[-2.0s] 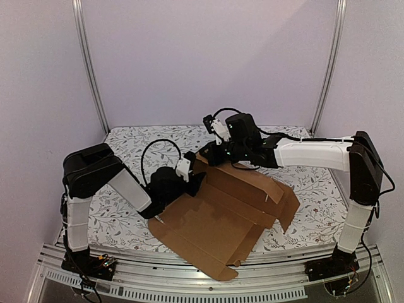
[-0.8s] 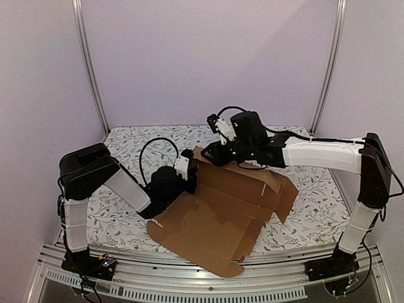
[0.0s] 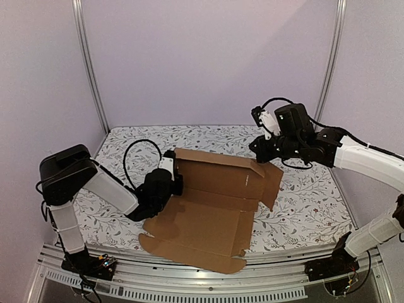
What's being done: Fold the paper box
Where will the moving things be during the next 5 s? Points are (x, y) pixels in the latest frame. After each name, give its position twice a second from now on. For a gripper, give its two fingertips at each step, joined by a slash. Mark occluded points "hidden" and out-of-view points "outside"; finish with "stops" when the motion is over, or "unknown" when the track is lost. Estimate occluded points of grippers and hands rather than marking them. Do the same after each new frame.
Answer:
brown cardboard box: (210, 208) (208, 208) (207, 208) (212, 204) (214, 201) (210, 191) (204, 178) (200, 169) (198, 165) (198, 164) (200, 168)
robot's left gripper: (176, 170)/(176, 170) (172, 172)/(172, 172) (172, 174)/(172, 174) (173, 175)/(173, 175) (174, 176)/(174, 176) (167, 173)/(167, 173) (163, 167)/(163, 167) (165, 159)/(165, 159) stops
robot's right gripper: (250, 146)/(251, 146) (257, 162)/(257, 162) (243, 165)/(243, 165) (236, 156)/(236, 156) (233, 147)/(233, 147) (240, 147)/(240, 147) (252, 151)/(253, 151) (255, 157)/(256, 157) (247, 144)/(247, 144) (238, 140)/(238, 139) (235, 146)/(235, 146)

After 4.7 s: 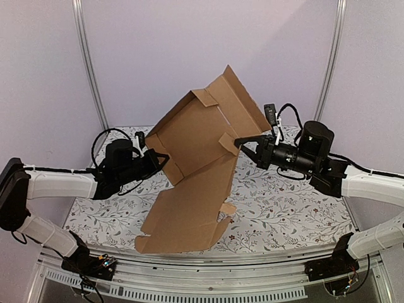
brown cardboard box: (199, 165) (200, 170) (201, 171) (199, 176) (197, 178) (195, 178) (193, 178) (192, 177) (196, 178) (197, 177) (194, 172)
robot's left gripper: (167, 157)/(167, 157) (166, 159)/(166, 159) (164, 157)/(164, 157) (162, 154)/(162, 154) (155, 155)/(155, 155) (153, 157)/(153, 157) (149, 157)/(149, 157) (148, 158)/(148, 158) (152, 159)/(152, 159) (156, 159)/(156, 159) (157, 156)/(157, 156)
robot's right gripper: (235, 142)/(235, 142) (236, 149)/(237, 149) (249, 151)/(251, 150) (259, 172)/(264, 170) (261, 185)/(267, 181) (244, 181)/(253, 181) (234, 176)/(243, 179) (232, 180)/(238, 182) (240, 183)/(241, 183) (241, 184)/(242, 184) (231, 180)/(231, 180)

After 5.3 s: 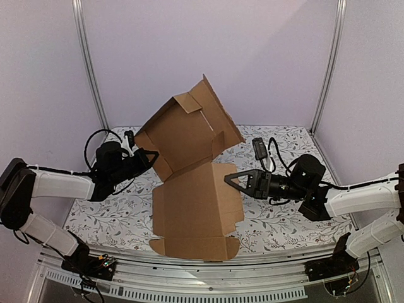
brown cardboard box: (192, 170) (196, 174) (192, 182) (192, 192) (193, 198) (191, 200) (188, 201) (187, 202) (188, 201) (191, 200) (193, 198)
robot's left gripper: (158, 154)/(158, 154) (157, 154)/(157, 154) (152, 158)/(152, 158) (153, 162)/(153, 162) (155, 166)/(155, 166) (151, 166)/(151, 166) (150, 165)/(150, 165) (149, 167)/(149, 167) (148, 167)/(148, 167) (151, 167)/(151, 167) (153, 166)/(153, 166)
robot's right gripper: (226, 178)/(226, 178) (237, 180)/(240, 178) (258, 174)/(265, 168) (268, 150)/(271, 147) (251, 160)/(252, 159) (241, 167)/(242, 166) (232, 170)/(236, 167) (225, 168)/(230, 164) (217, 169)/(225, 164) (216, 166)/(228, 159) (219, 158)/(230, 154)

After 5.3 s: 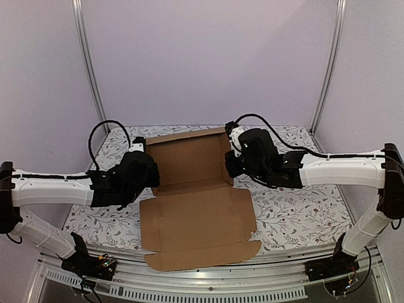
brown cardboard box: (195, 197) (198, 195) (200, 196) (199, 196) (198, 198) (198, 203) (199, 207) (203, 208) stops
robot's left gripper: (153, 167)/(153, 167) (154, 165)/(154, 165) (157, 167)/(157, 167) (155, 167)/(155, 167) (155, 167)/(155, 167) (156, 168)/(156, 168) (158, 170)/(158, 170) (162, 170)/(162, 170) (162, 174)/(162, 174) (160, 175)/(160, 175) (159, 176)/(159, 176)
robot's right gripper: (225, 156)/(228, 154) (228, 152)/(229, 152) (221, 152)/(231, 149) (228, 148)/(228, 148) (225, 149)/(230, 148) (222, 162)/(233, 159) (225, 166)/(238, 163) (230, 167)/(246, 163) (237, 167)/(249, 164) (233, 170)/(240, 168) (236, 168)/(237, 167)

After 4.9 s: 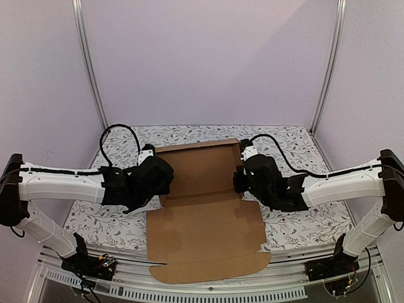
robot's right gripper: (236, 168)/(237, 168) (230, 171)/(239, 169) (233, 179)/(240, 178) (232, 177)/(241, 176) (228, 157)/(240, 154) (234, 144)/(235, 144) (224, 151)/(238, 147) (231, 169)/(241, 166) (236, 167)/(240, 166) (234, 161)/(237, 160) (234, 157)/(235, 156)

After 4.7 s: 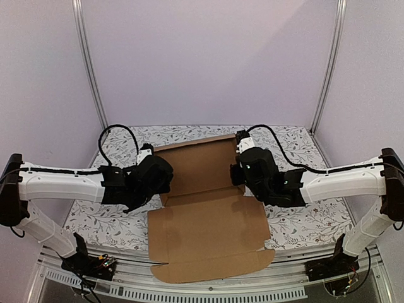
brown cardboard box: (206, 205) (211, 205) (220, 206) (246, 216) (261, 225) (255, 225) (251, 224) (248, 222) (247, 222) (240, 207) (237, 198)
robot's left gripper: (159, 175)/(159, 175) (150, 177)/(166, 174) (139, 177)/(166, 173) (141, 173)/(167, 176) (174, 183)/(193, 190) (192, 196)/(205, 200) (196, 200)/(201, 201) (196, 200)/(196, 200) (196, 199)/(196, 199) (187, 196)/(187, 196) (175, 195)/(175, 195)
robot's right gripper: (236, 159)/(237, 158) (232, 153)/(233, 152) (231, 150)/(232, 149) (232, 164)/(232, 164) (239, 184)/(239, 183) (234, 186)/(234, 185) (231, 185)/(232, 184) (228, 185)/(232, 177) (232, 147)/(241, 136) (265, 126)/(280, 117) (286, 124)/(305, 119)

